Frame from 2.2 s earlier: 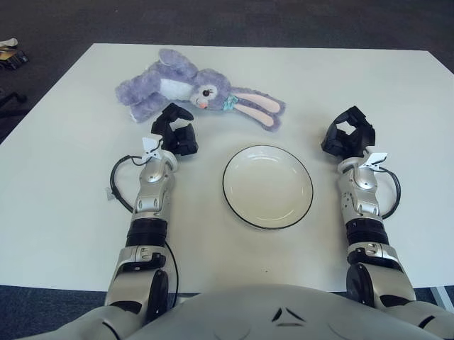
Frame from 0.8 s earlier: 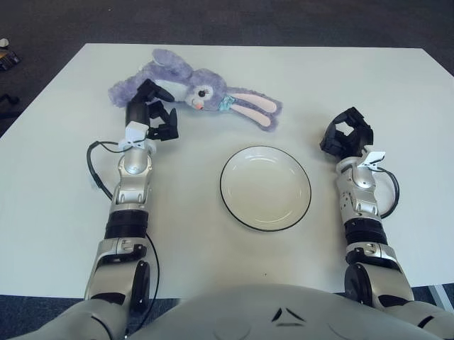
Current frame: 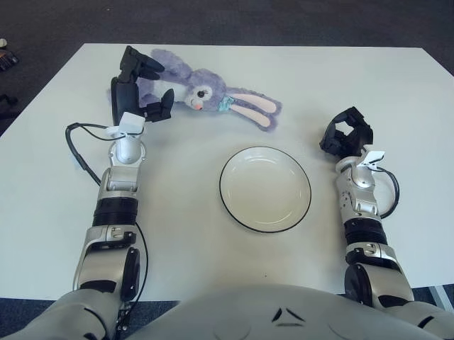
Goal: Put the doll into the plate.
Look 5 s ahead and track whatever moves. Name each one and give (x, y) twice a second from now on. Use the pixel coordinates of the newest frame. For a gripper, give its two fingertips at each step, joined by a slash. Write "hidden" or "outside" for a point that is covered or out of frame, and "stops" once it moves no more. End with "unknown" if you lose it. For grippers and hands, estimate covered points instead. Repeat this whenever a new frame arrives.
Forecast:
left gripper: (172, 90)/(163, 69) (181, 96)/(162, 49) (176, 108)/(167, 49) (175, 105)/(165, 41) (173, 102)/(164, 33) (172, 100)/(167, 27) (172, 103)/(173, 27) (171, 103)/(184, 30) (172, 101)/(193, 31) (174, 96)/(196, 32) (177, 91)/(195, 38)

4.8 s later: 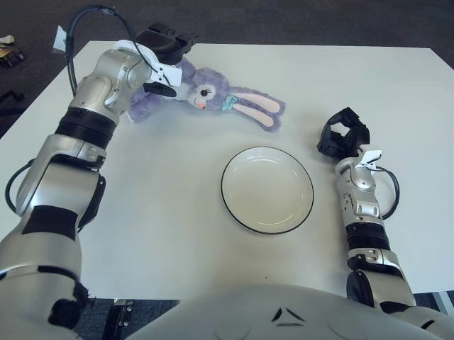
left gripper: (175, 94)/(196, 37) (179, 86)/(194, 40) (178, 86)/(191, 42) (178, 88)/(192, 47) (178, 90)/(192, 51) (181, 92)/(192, 54) (183, 95)/(192, 56) (185, 97)/(192, 59) (187, 98)/(190, 61) (190, 100)/(189, 63) (189, 102)/(189, 65)

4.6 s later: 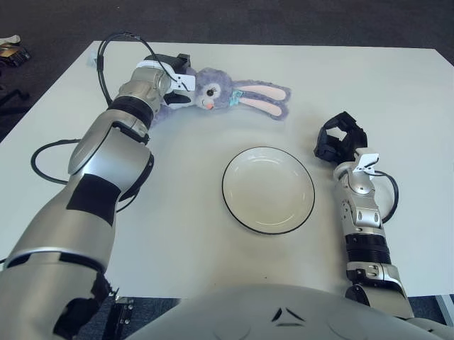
left gripper: (190, 100)/(189, 64) (189, 102)/(189, 66) (188, 104)/(189, 67) (188, 105)/(190, 68) (188, 106)/(192, 69) (189, 106)/(193, 69) (187, 106)/(190, 71) stops

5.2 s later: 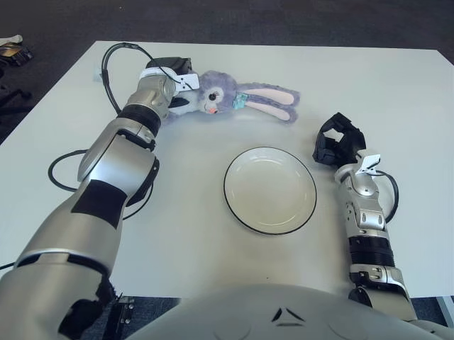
purple plush rabbit doll: (207, 92) (210, 90) (211, 90) (211, 88) (212, 87) (214, 84) (220, 78) (223, 76) (226, 75) (231, 75) (234, 76)
left gripper: (189, 102)/(190, 72) (191, 99)/(192, 70) (192, 98)/(195, 67) (191, 94)/(196, 63) (190, 90)/(198, 59) (191, 85)/(201, 52) (194, 77)/(205, 43) (196, 73)/(208, 39) (197, 70)/(212, 35) (200, 67)/(217, 30) (201, 66)/(220, 28)

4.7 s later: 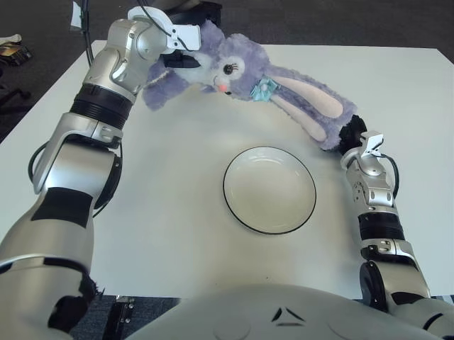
purple plush rabbit doll: (233, 74) (235, 78) (236, 82) (239, 86) (241, 92) (235, 113) (231, 127) stops
left gripper: (201, 65)/(219, 27) (201, 66)/(220, 28) (202, 67)/(222, 30) (206, 66)/(226, 30) (210, 63)/(229, 31) (215, 57)/(229, 37) (218, 52)/(229, 37) (219, 51)/(228, 36) (217, 57)/(226, 43) (212, 66)/(222, 50) (207, 72)/(218, 50)
right gripper: (321, 130)/(323, 123) (318, 128)/(320, 118) (315, 126)/(317, 114) (309, 125)/(310, 109) (303, 123)/(304, 105) (291, 122)/(292, 102) (285, 123)/(285, 96) (287, 124)/(286, 90) (293, 111)/(295, 77) (296, 97)/(298, 63) (291, 95)/(290, 59)

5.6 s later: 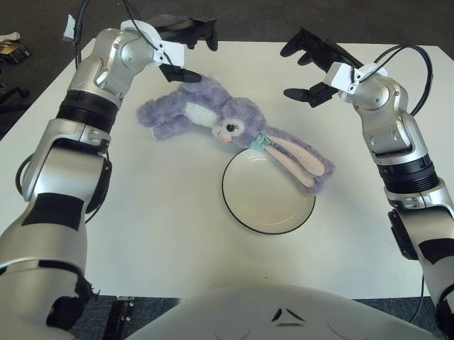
left gripper: (201, 79)/(214, 50) (200, 79)/(211, 44) (203, 78)/(212, 46) (202, 76)/(209, 49) (198, 73)/(205, 52) (194, 78)/(202, 55) (192, 97)/(204, 61) (190, 109)/(207, 66) (192, 117)/(209, 73) (193, 121)/(209, 78) (193, 121)/(208, 77)
right gripper: (284, 92)/(281, 55) (278, 92)/(273, 54) (270, 95)/(263, 57) (263, 98)/(256, 61) (259, 101)/(250, 64) (254, 104)/(245, 68) (250, 106)/(244, 69) (249, 107)/(244, 67) (249, 108)/(244, 67) (246, 113)/(240, 72) (239, 123)/(232, 85)

